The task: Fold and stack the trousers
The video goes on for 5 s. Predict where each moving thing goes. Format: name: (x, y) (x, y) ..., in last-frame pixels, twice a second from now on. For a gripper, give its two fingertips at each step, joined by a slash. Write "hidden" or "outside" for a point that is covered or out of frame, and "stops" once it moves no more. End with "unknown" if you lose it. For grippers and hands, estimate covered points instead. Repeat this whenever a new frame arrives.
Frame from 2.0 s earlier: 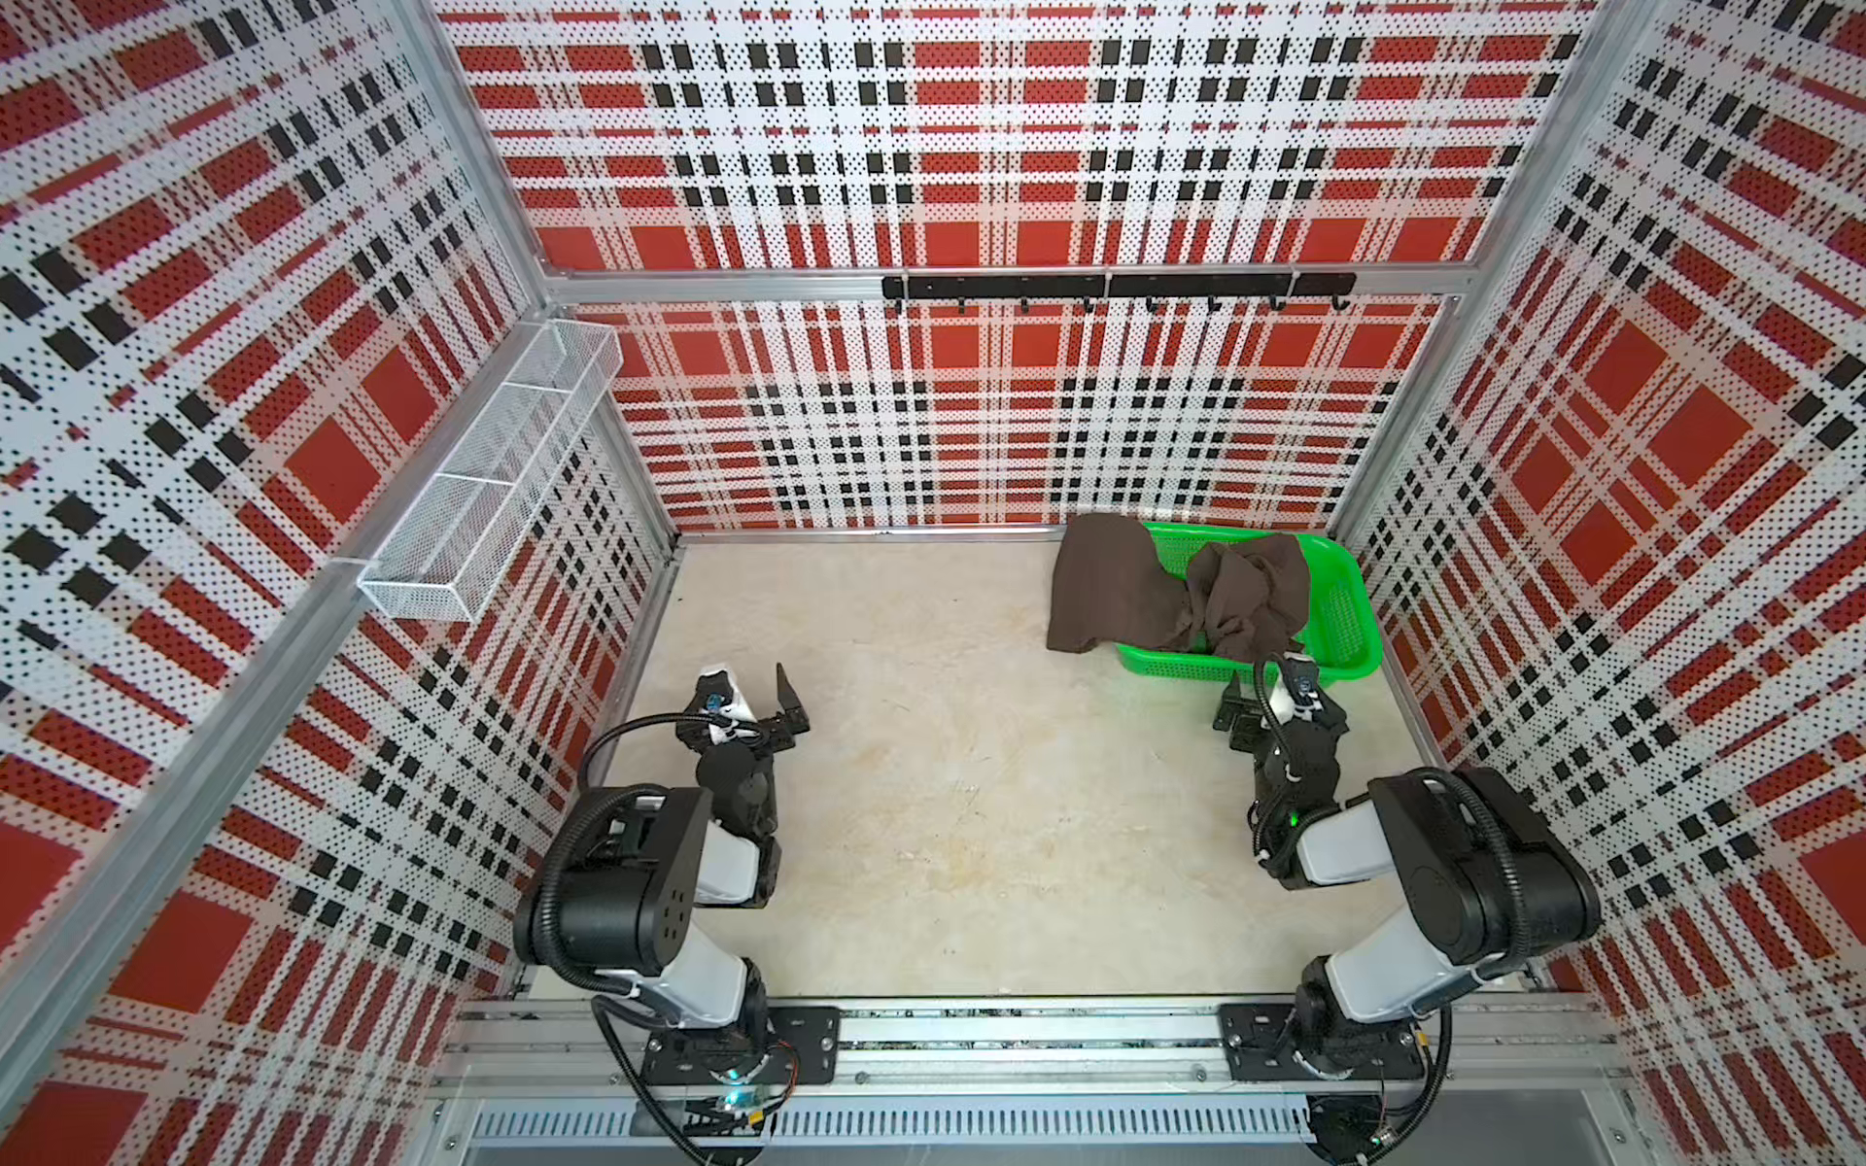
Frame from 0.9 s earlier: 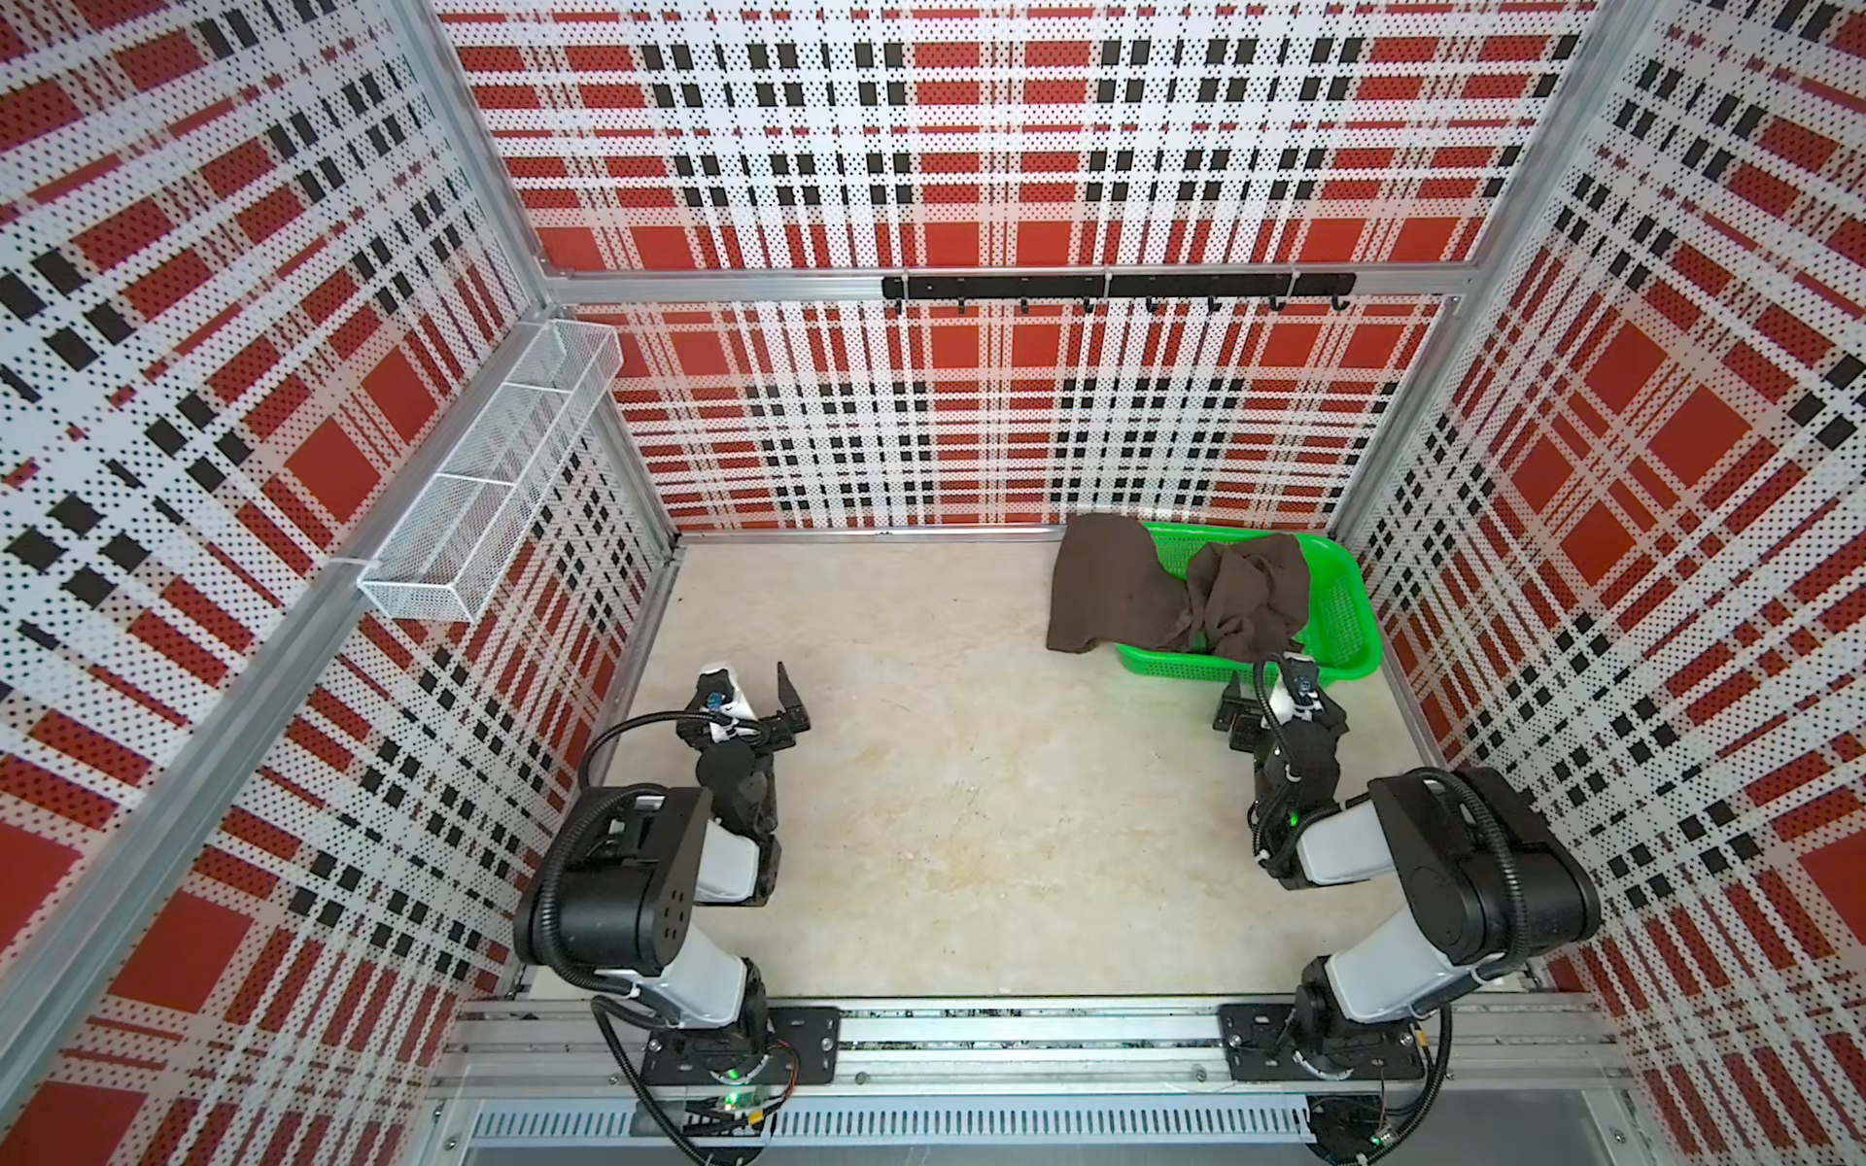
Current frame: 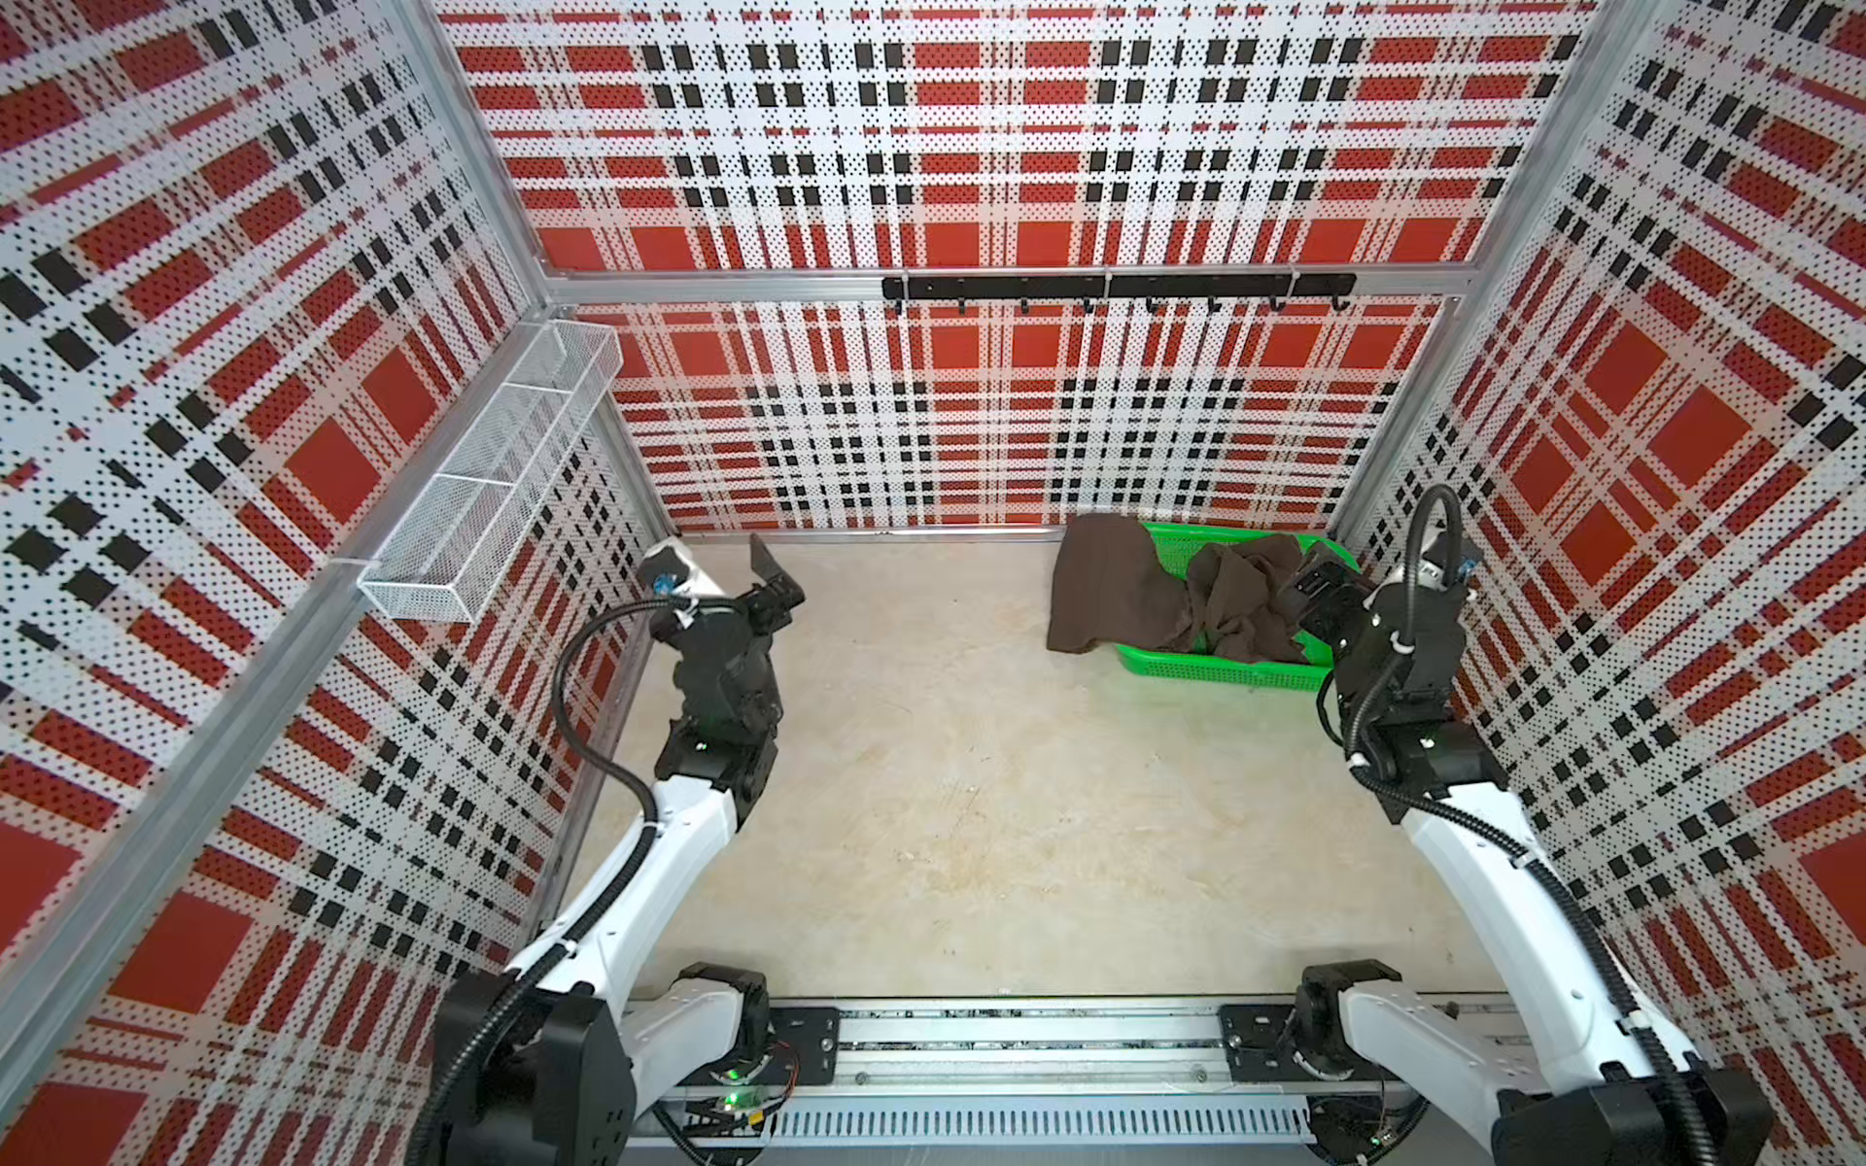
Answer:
brown trousers: (1175, 589) (1175, 589) (1175, 589) (1175, 589) (1173, 591) (1174, 542) (1132, 447) (975, 617) (987, 725) (1021, 748) (1035, 758)
robot's left gripper: (689, 578)/(762, 539) (805, 627)/(876, 601) (840, 639)/(907, 614) (873, 644)/(936, 623) (881, 644)/(942, 624) (877, 643)/(939, 623) (843, 609)/(909, 585) (769, 604)/(836, 572) (762, 638)/(827, 607) (827, 665)/(891, 648) (974, 772)/(1041, 775)
robot's right gripper: (1316, 546)/(1386, 592) (1257, 555)/(1326, 598) (1208, 557)/(1267, 595) (1187, 581)/(1244, 615) (1179, 613)/(1212, 631) (1202, 509)/(1209, 514) (1160, 317)/(1166, 321) (1000, 520)/(1008, 521) (1011, 677)/(1043, 676) (1109, 704)/(1189, 731) (1159, 746)/(1225, 778)

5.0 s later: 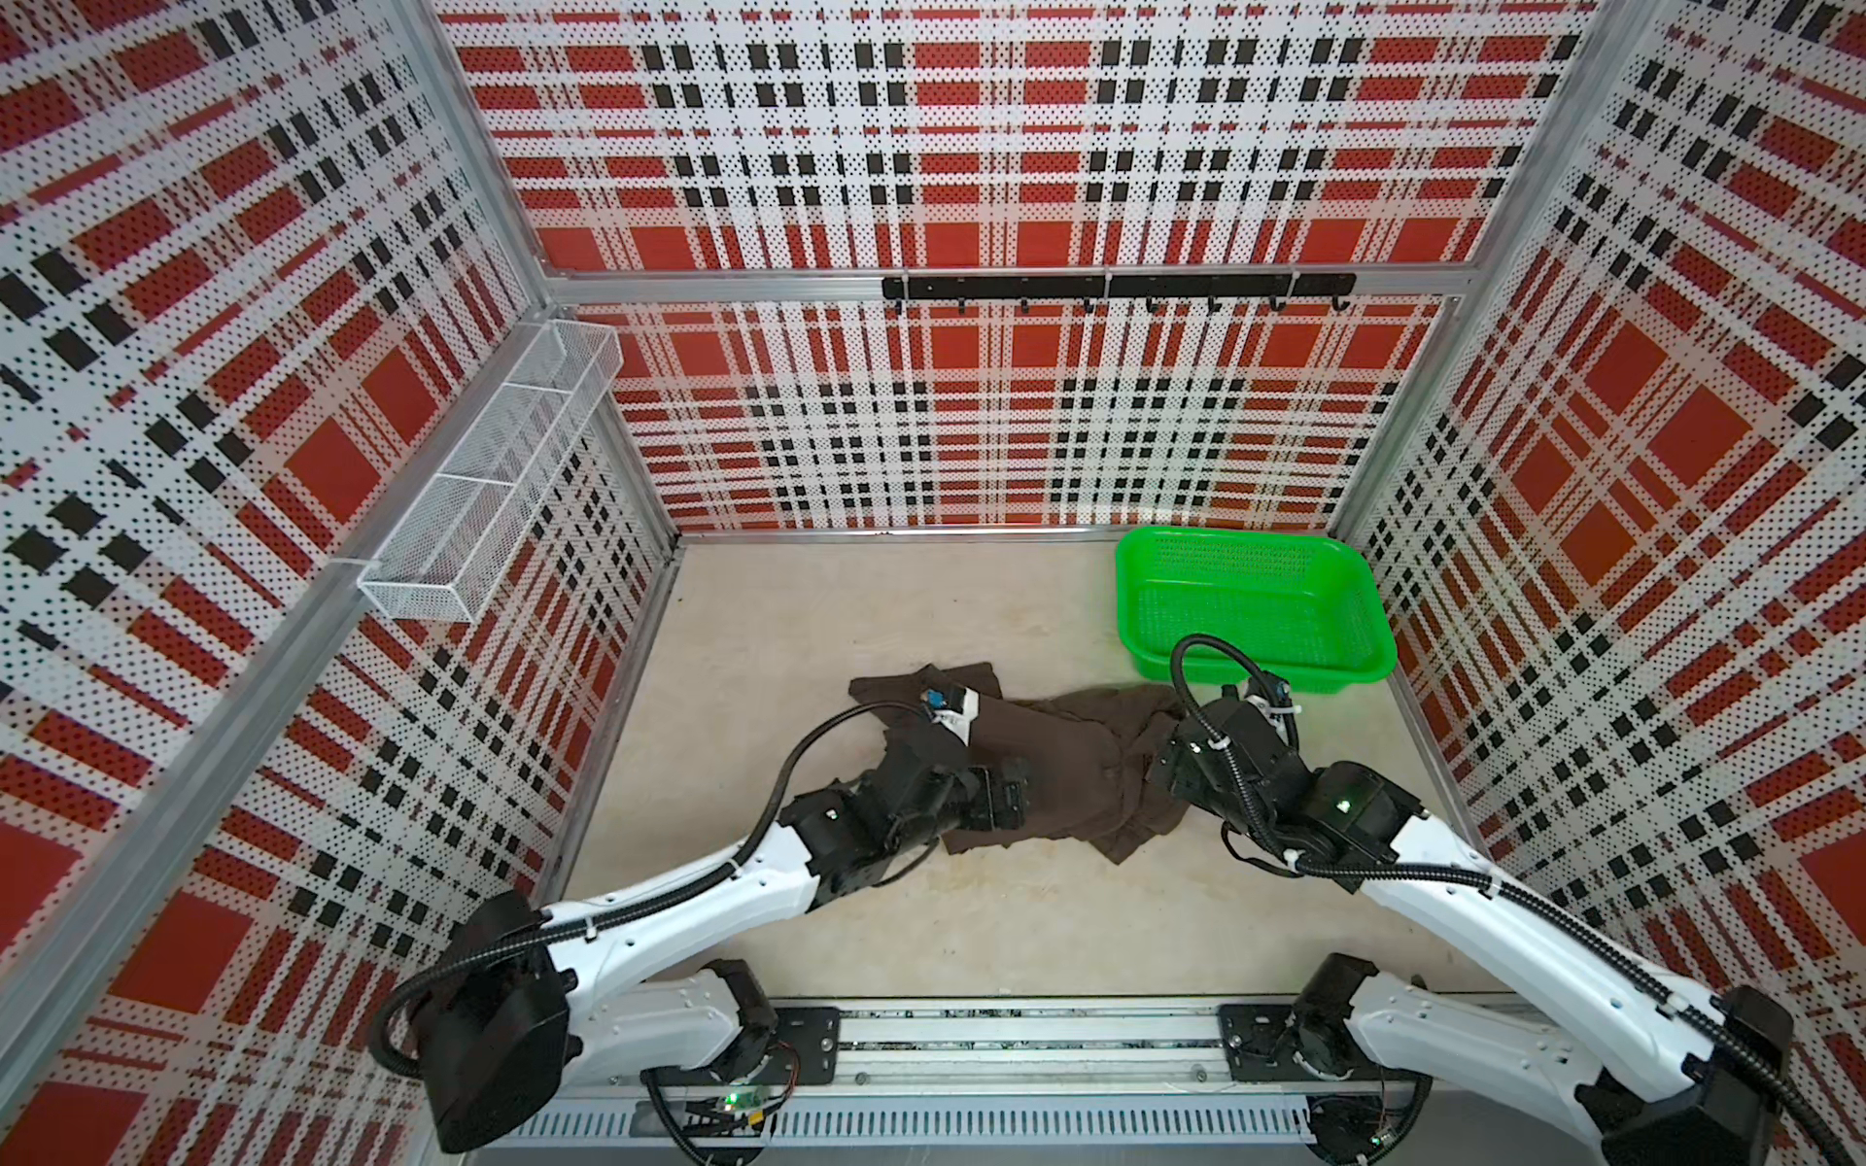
brown trousers: (1035, 758) (1035, 758) (1035, 758) (1050, 758) (1068, 760) (1087, 762) (1099, 764) (997, 714) (1021, 714) (1052, 718) (1071, 730)
robot's left gripper: (974, 772)/(1041, 775) (1044, 806)/(1114, 811) (1057, 794)/(1108, 794) (1036, 732)/(1037, 731) (1015, 740)/(1074, 738) (1127, 773)/(1190, 786) (1070, 727)/(1073, 727) (772, 621)/(775, 620) (837, 592)/(843, 590) (859, 622)/(927, 604) (902, 770)/(962, 750)
robot's right gripper: (1159, 746)/(1225, 778) (1155, 791)/(1204, 821) (1146, 799)/(1174, 817) (1180, 759)/(1181, 760) (1227, 746)/(1229, 746) (1238, 748)/(1239, 749) (1250, 754)/(1252, 754) (1249, 716)/(1251, 717) (1262, 723)/(1264, 724) (1253, 721)/(1255, 721) (1245, 707)/(1247, 708)

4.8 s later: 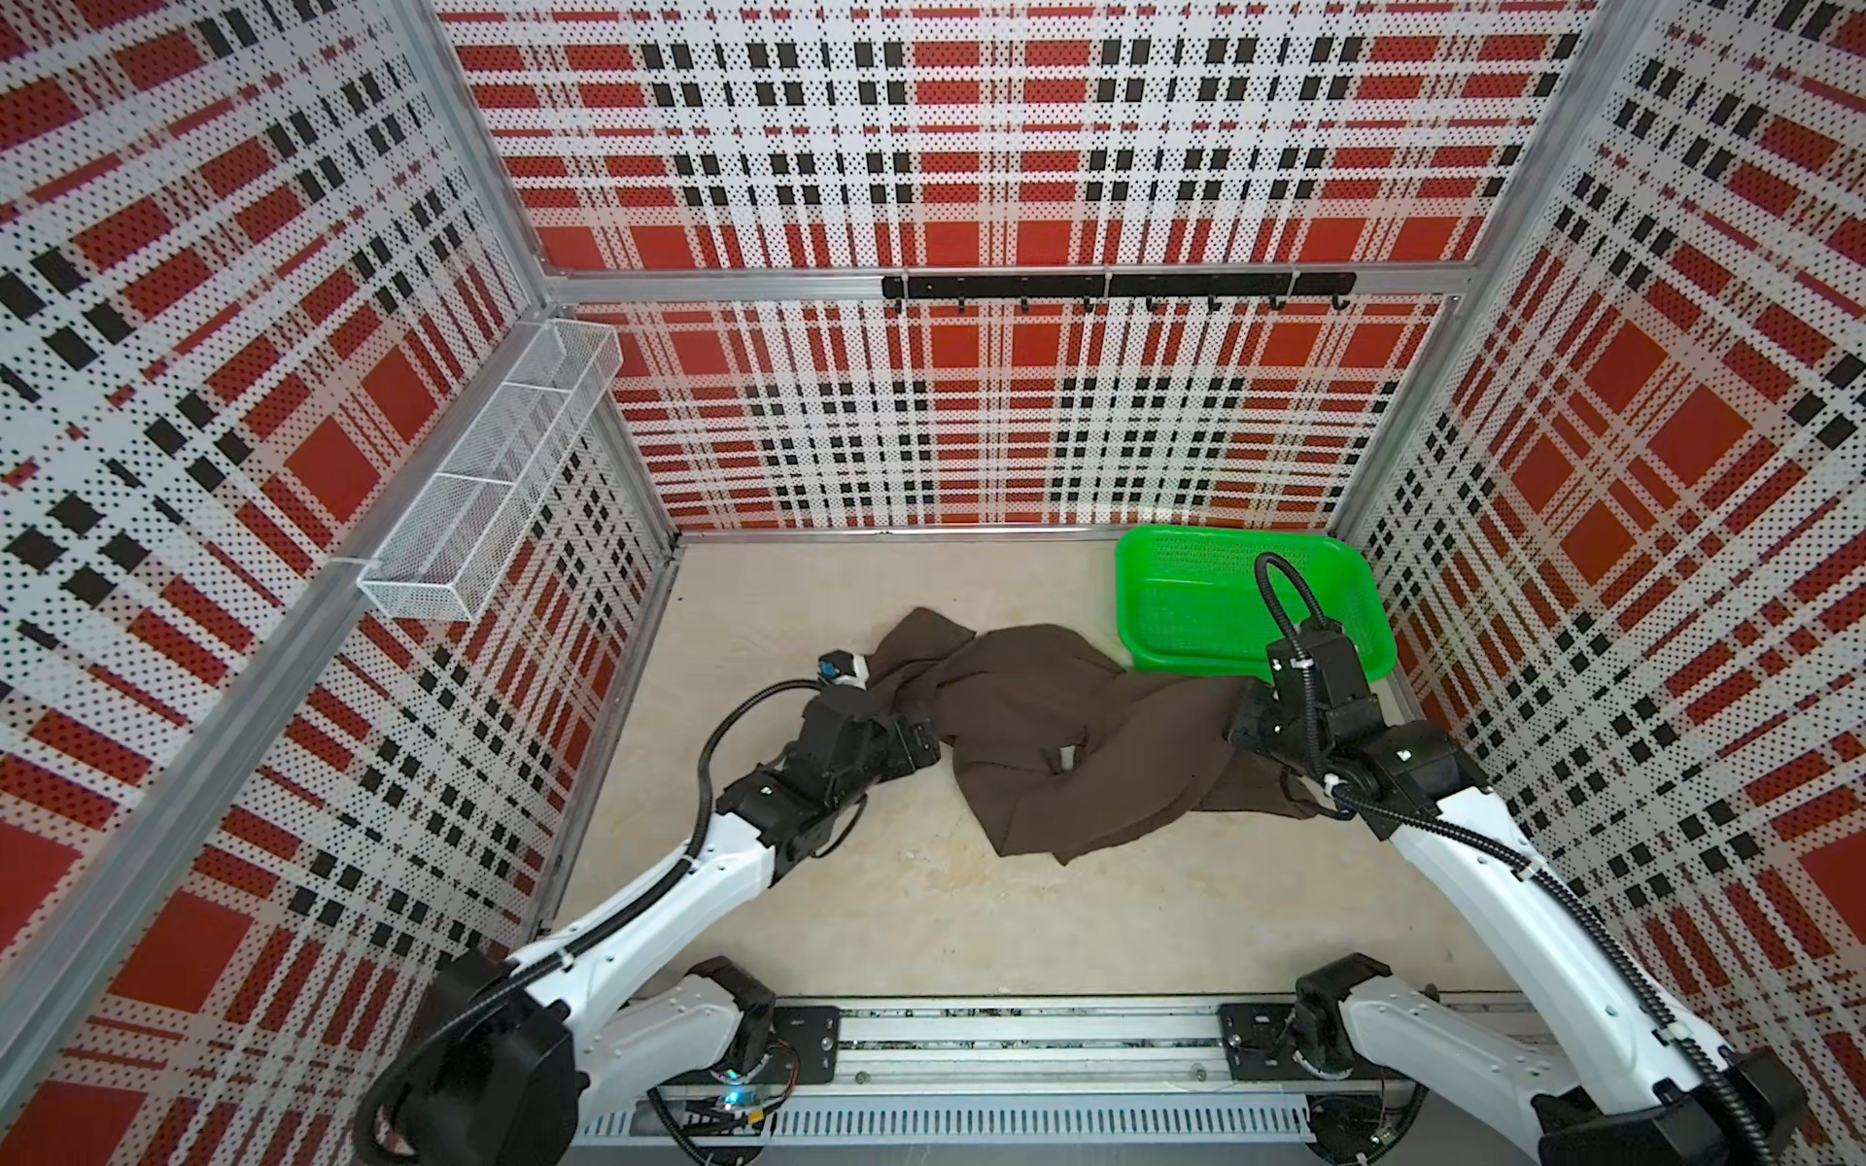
brown trousers: (1073, 729) (1067, 732) (1067, 735) (1044, 685) (1000, 729) (1013, 675) (1027, 622) (1034, 625) (1041, 664) (1051, 697) (1056, 711)
robot's left gripper: (876, 737)/(937, 718) (934, 770)/(977, 754) (962, 752)/(964, 752) (735, 568)/(737, 566) (755, 610)/(757, 608) (769, 594)/(771, 593) (745, 393)/(747, 391) (793, 626)/(794, 625) (773, 615)/(775, 614) (801, 671)/(803, 670) (804, 669)/(806, 668)
robot's right gripper: (1247, 710)/(1249, 711) (1253, 711)/(1255, 712) (1258, 721)/(1260, 722) (1287, 711)/(1289, 712) (1265, 721)/(1267, 722) (1235, 685)/(1237, 686) (1311, 476)/(1313, 476) (1262, 726)/(1264, 727) (1253, 734)/(1255, 734) (1243, 797)/(1246, 797) (1211, 839)/(1261, 837)

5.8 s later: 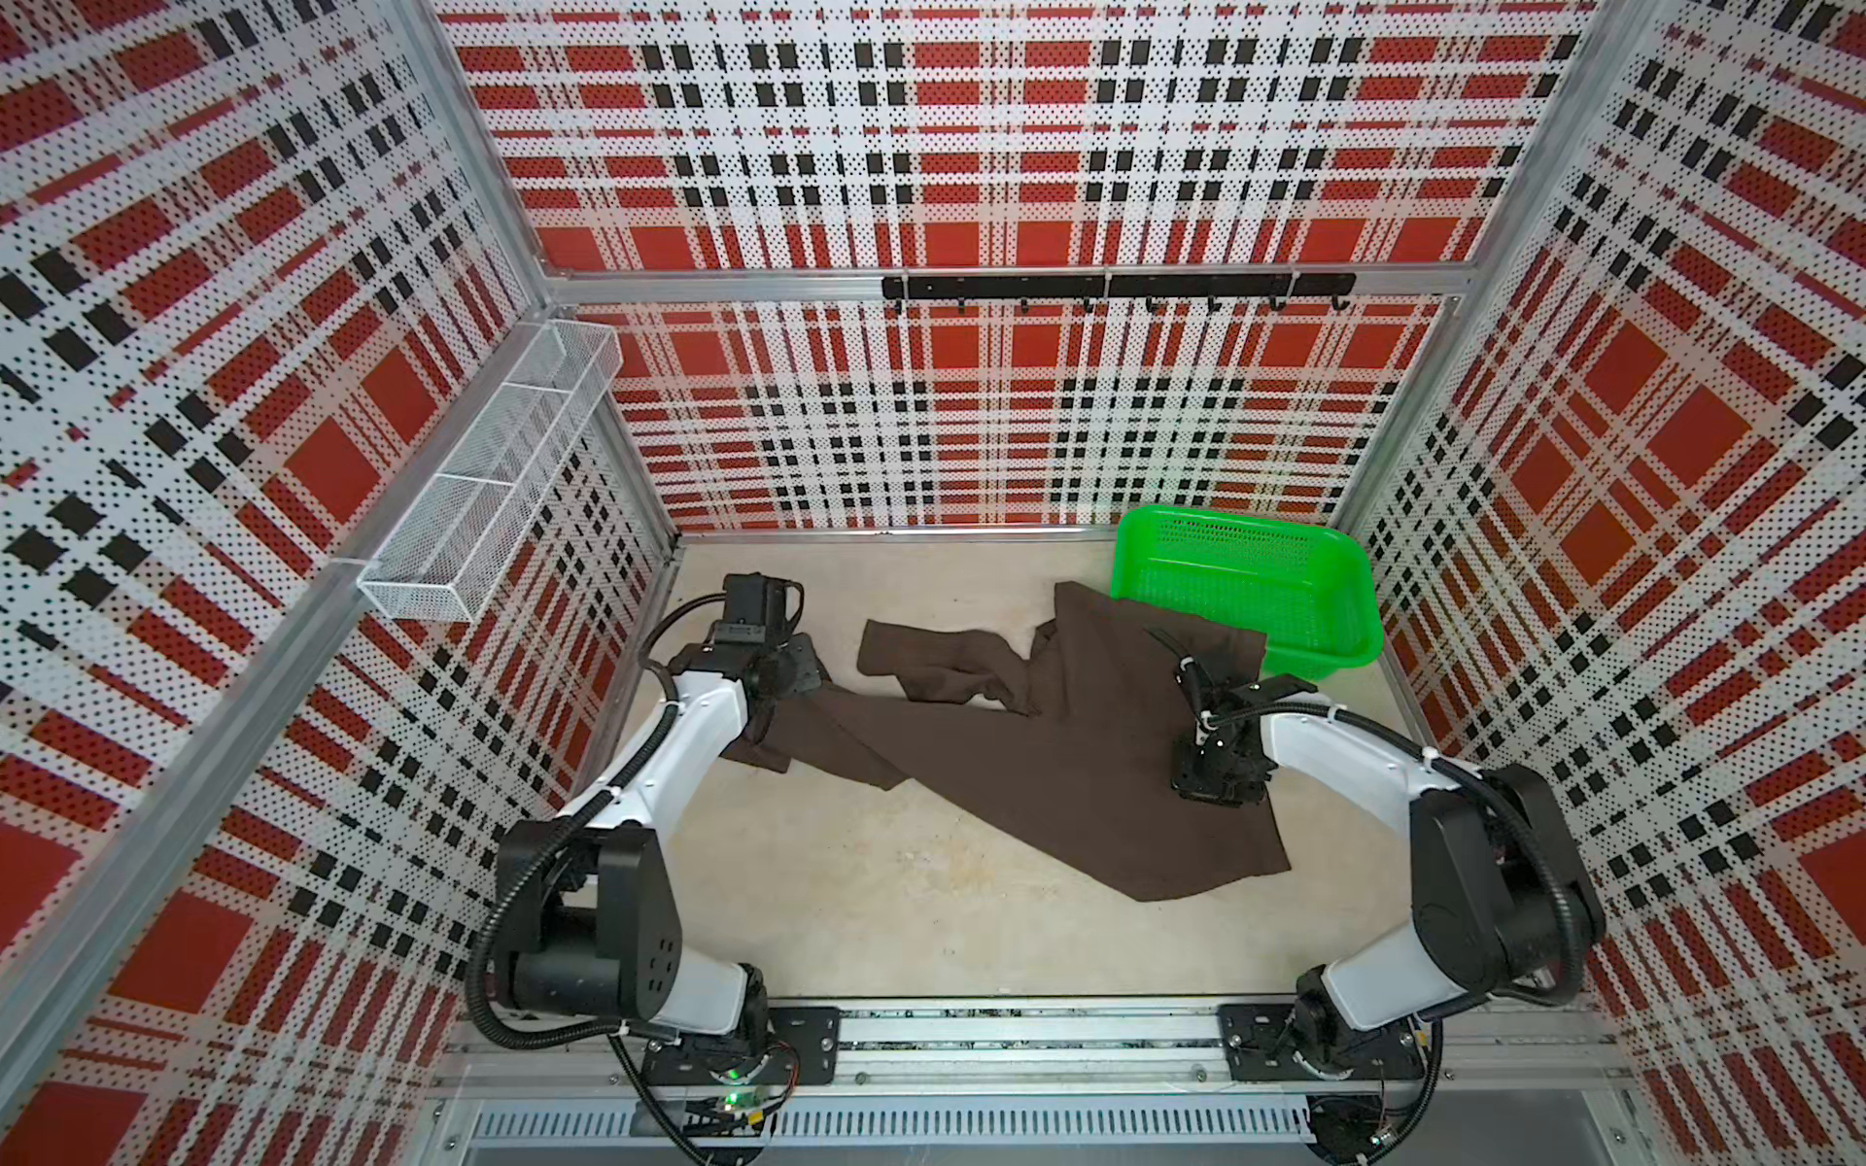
robot's left gripper: (790, 670)/(792, 670) (755, 670)/(815, 648) (718, 734)/(774, 691) (732, 762)/(774, 717) (737, 752)/(768, 724) (746, 709)/(748, 708) (653, 598)/(655, 596) (608, 580)/(610, 578) (552, 650)/(554, 648) (526, 699)/(528, 698) (587, 703)/(589, 702)
robot's right gripper: (1188, 794)/(1204, 798) (1210, 797)/(1232, 805) (1255, 776)/(1278, 787) (1216, 764)/(1239, 773) (1215, 762)/(1237, 770) (1215, 758)/(1235, 766) (1207, 751)/(1226, 759) (1201, 779)/(1220, 785) (1221, 789)/(1228, 792) (1244, 781)/(1253, 787) (1264, 796)/(1274, 802)

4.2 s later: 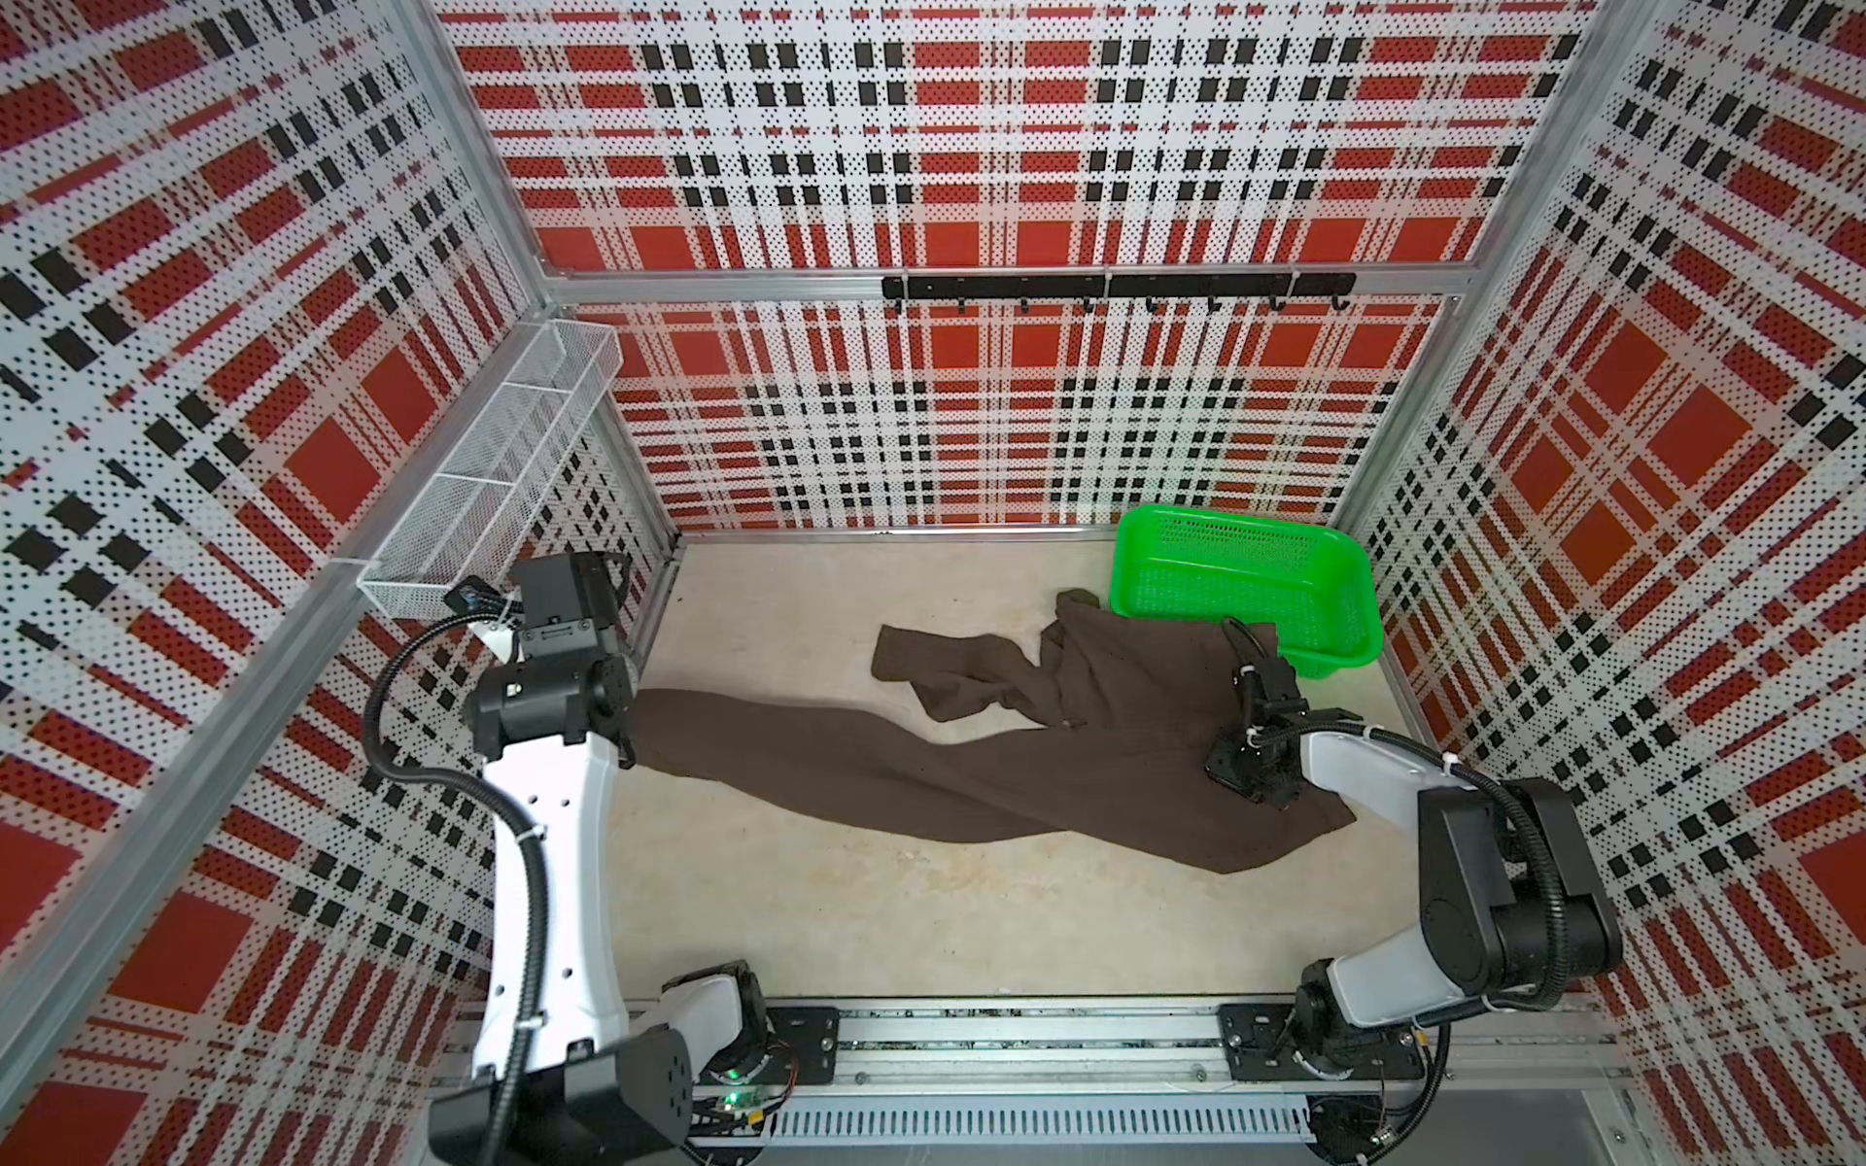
brown trousers: (1032, 737) (1038, 746) (1061, 764) (1057, 766) (1054, 768) (1053, 770) (1053, 770) (1053, 770) (1053, 770) (1046, 764) (1038, 762)
robot's left gripper: (560, 680)/(561, 678) (522, 719)/(525, 717) (643, 690)/(645, 689) (603, 705)/(604, 704) (586, 727)/(621, 707) (629, 683)/(690, 649) (807, 654)/(868, 628) (900, 658)/(954, 641) (918, 651)/(929, 648) (812, 626)/(816, 624) (703, 708)/(706, 705)
robot's right gripper: (1228, 783)/(1237, 787) (1252, 786)/(1262, 792) (1267, 799)/(1277, 805) (1286, 814)/(1296, 821) (1295, 808)/(1306, 816) (1220, 758)/(1243, 771) (1237, 819)/(1260, 835) (1271, 825)/(1296, 846) (1273, 803)/(1297, 824) (1269, 763)/(1295, 785) (1259, 667)/(1293, 694)

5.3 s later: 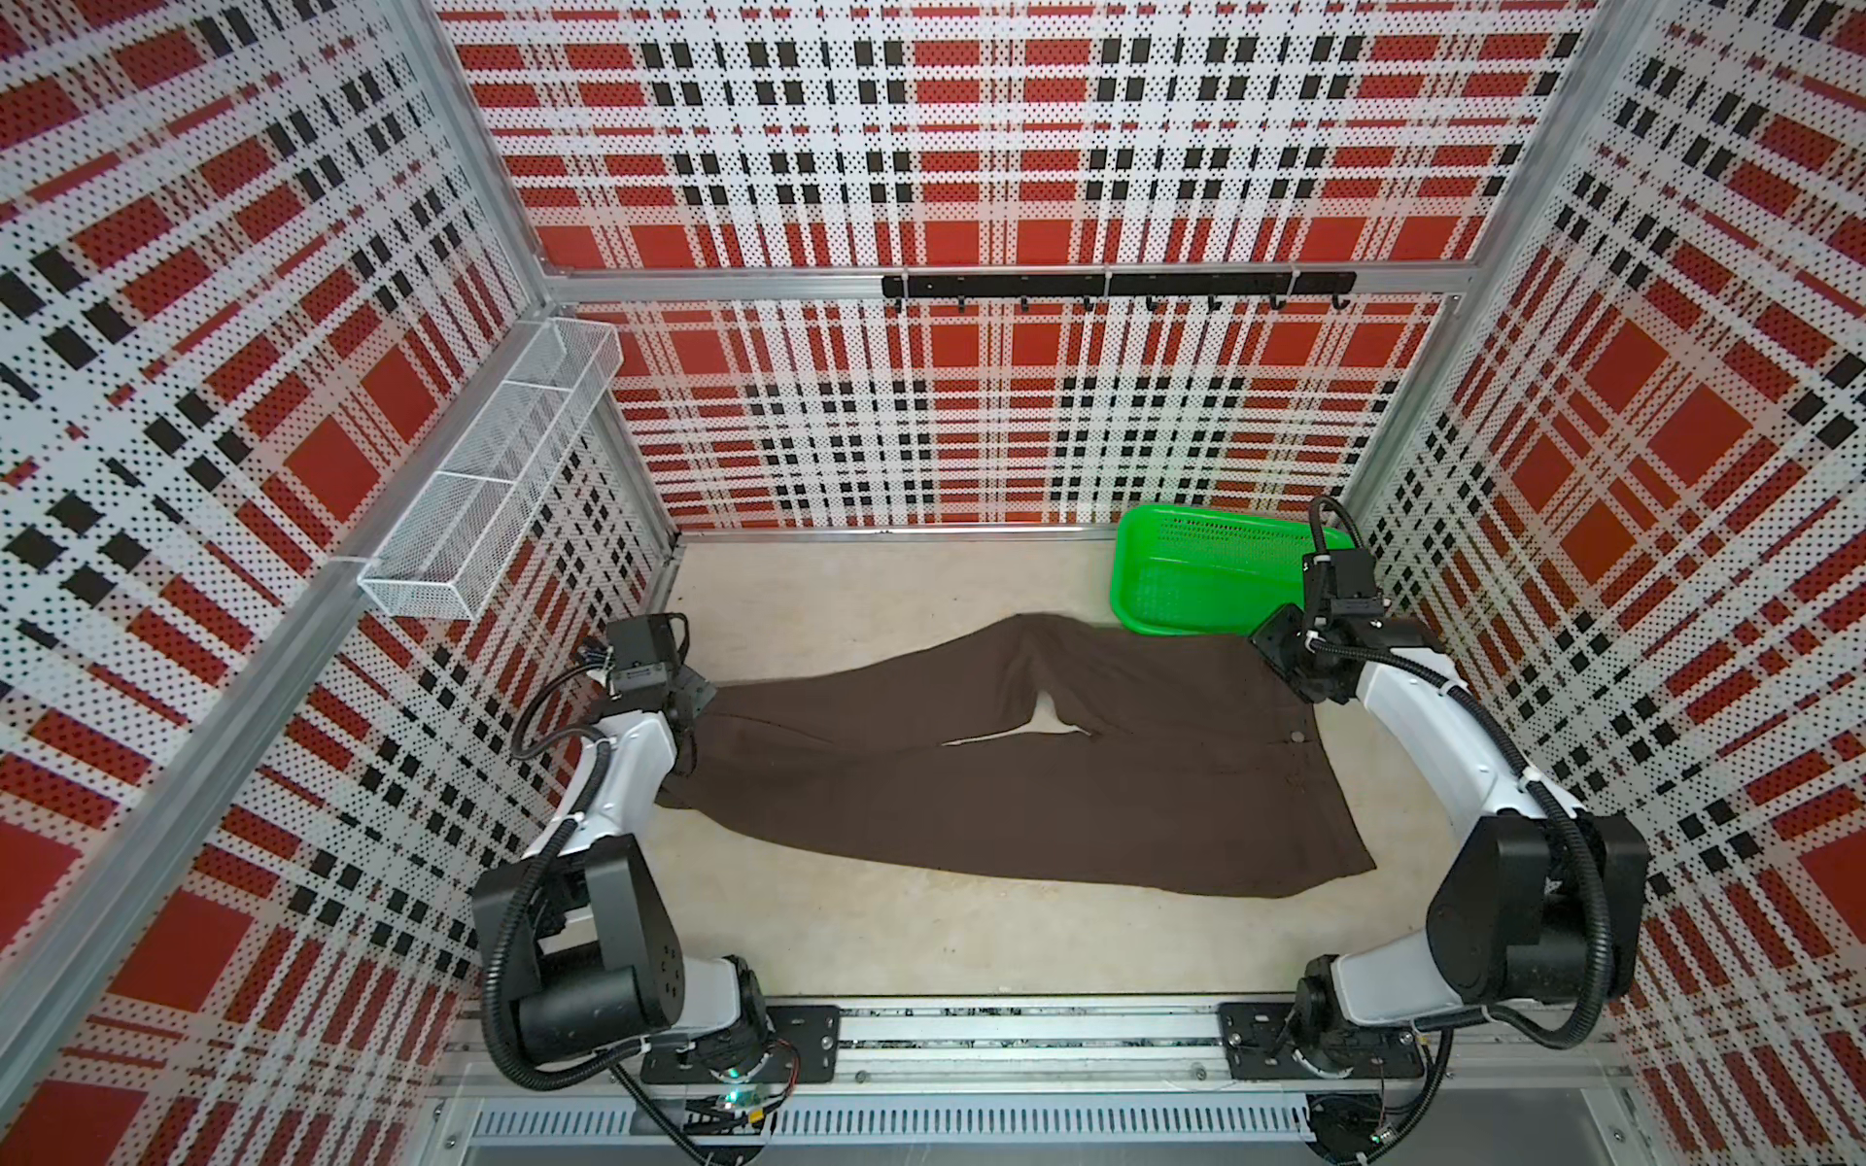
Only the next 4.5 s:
brown trousers: (1035, 764) (1032, 759) (1029, 753) (1029, 755) (1035, 758) (1057, 775) (1064, 786) stops
robot's left gripper: (672, 707)/(674, 705) (683, 623)/(685, 621) (682, 590)/(694, 575) (680, 619)/(709, 582) (679, 632)/(712, 594) (738, 645)/(773, 613) (747, 596)/(779, 567) (727, 596)/(759, 568) (716, 615)/(742, 595) (725, 605)/(739, 594)
robot's right gripper: (1259, 639)/(1290, 671) (1278, 616)/(1301, 653) (1281, 630)/(1300, 667) (1282, 644)/(1289, 657) (1314, 654)/(1315, 657) (1391, 737)/(1393, 740) (1391, 784)/(1393, 788) (1385, 777)/(1387, 781) stops

